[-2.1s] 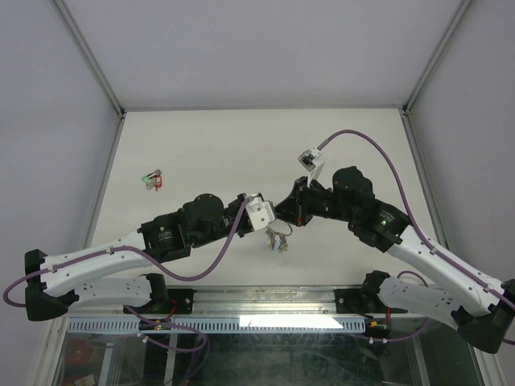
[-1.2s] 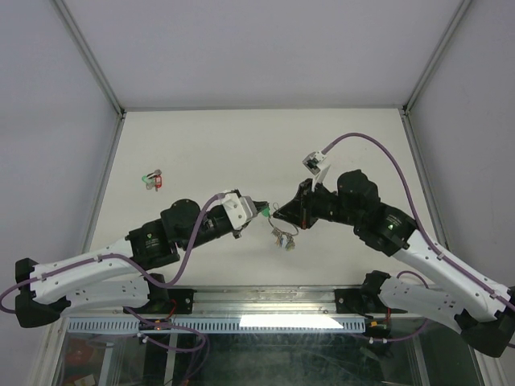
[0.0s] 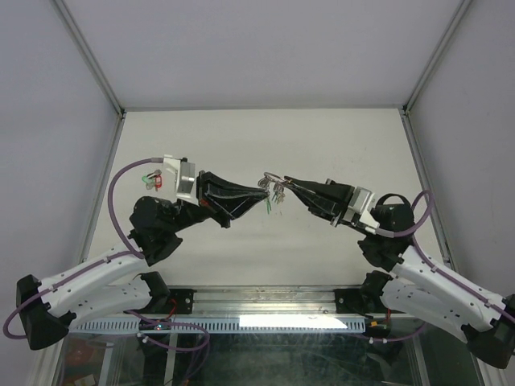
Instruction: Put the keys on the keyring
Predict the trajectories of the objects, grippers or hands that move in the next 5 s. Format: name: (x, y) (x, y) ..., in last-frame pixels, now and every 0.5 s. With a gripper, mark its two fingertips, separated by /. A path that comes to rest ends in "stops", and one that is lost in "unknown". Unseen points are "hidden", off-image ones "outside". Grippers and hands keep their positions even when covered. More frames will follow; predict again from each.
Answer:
metal keyring with keys: (274, 183) (266, 180) (260, 177) (257, 169) (256, 161) (253, 161) (251, 161) (252, 159) (253, 156) (252, 154) (251, 152)
key with green tag: (268, 203) (264, 197) (259, 192) (256, 187) (256, 184) (255, 184) (253, 183) (253, 182) (252, 180) stops
robot's left gripper: (267, 190)/(267, 191) (265, 181)/(265, 183) (262, 176)/(262, 177) (258, 171)/(258, 173) (257, 170)/(257, 171) (256, 168)/(256, 169) (255, 167)/(255, 168) (254, 166)/(254, 167) (253, 163)/(253, 164) stops
robot's right gripper: (283, 178)/(284, 178) (275, 175)/(275, 175) (270, 175)/(270, 175) (264, 162)/(265, 161) (263, 160)/(263, 159) (259, 161)/(259, 160) (258, 162)/(259, 161) (257, 162)/(258, 161) (256, 159)/(256, 159) stops

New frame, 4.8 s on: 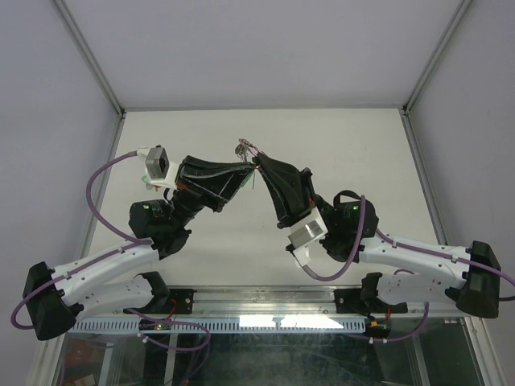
metal keyring with keys: (250, 153) (253, 152) (256, 151) (259, 150) (279, 157) (288, 185) (292, 205) (293, 211) (292, 212) stops
key with green tag: (249, 178) (257, 176) (264, 175) (271, 174) hidden (280, 177) (278, 188) (277, 193) stops
robot's left gripper: (252, 163)/(252, 164) (252, 161)/(252, 162) (255, 159)/(255, 160) (266, 162)/(266, 163) (236, 168)/(236, 170) (255, 165)/(257, 172) (243, 167)/(250, 178) (253, 182)/(269, 206) (262, 181)/(275, 208) (270, 182)/(280, 204) (278, 189)/(280, 196)
robot's right gripper: (254, 157)/(254, 157) (252, 155)/(253, 154) (255, 149)/(256, 149) (264, 148)/(264, 148) (280, 149)/(280, 149) (282, 155)/(282, 154) (281, 177)/(281, 176) (287, 191)/(287, 191) (285, 189)/(285, 188) (281, 191)/(282, 191) (281, 191)/(281, 191)

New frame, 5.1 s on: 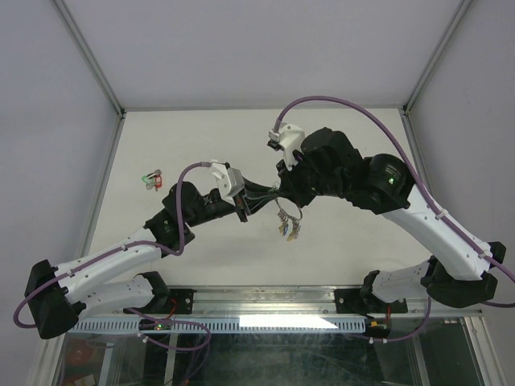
metal keyring with keys: (289, 216) (290, 215) (288, 218) (284, 220) (281, 220) (281, 217) (280, 216) (279, 215) (267, 207) (257, 199) (271, 208)
key with green tag: (274, 191) (271, 188) (271, 189) (270, 190) (268, 191) (271, 188) (274, 185) (279, 184) (272, 197) (264, 215) (272, 216)
robot's left gripper: (278, 191)/(279, 193) (273, 184)/(274, 186) (273, 185)/(274, 186) (273, 184)/(277, 194) (271, 177)/(279, 196) (259, 174)/(268, 195) (267, 188)/(272, 207) (277, 203)/(278, 205) (261, 202)/(262, 203) (248, 189)/(249, 190) (269, 204)/(270, 205)
robot's right gripper: (281, 191)/(281, 191) (283, 192)/(283, 192) (278, 200)/(278, 200) (272, 208)/(272, 207) (267, 208)/(267, 207) (275, 193)/(275, 193) (275, 192)/(275, 192) (275, 195)/(275, 195) (293, 186)/(299, 181) (287, 184)/(316, 178) (315, 178)/(345, 180)

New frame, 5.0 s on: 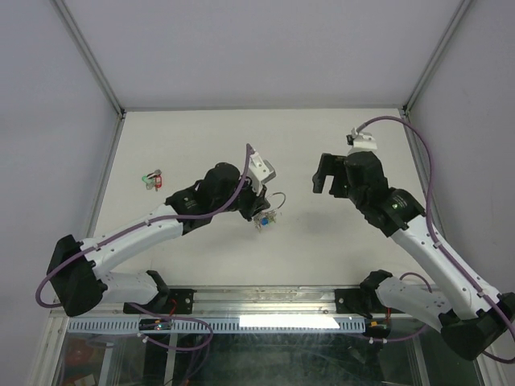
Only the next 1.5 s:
metal keyring with keys: (271, 208) (248, 199) (243, 193) (243, 193)
key with green tag: (272, 216) (264, 193) (260, 184) (260, 183)
robot's left gripper: (269, 204)/(269, 205) (248, 185)/(252, 188) (211, 156)/(236, 165) (152, 171)/(184, 171)
robot's right gripper: (315, 178)/(345, 179) (309, 189)/(338, 190) (314, 189)/(343, 188) (328, 188)/(357, 186)

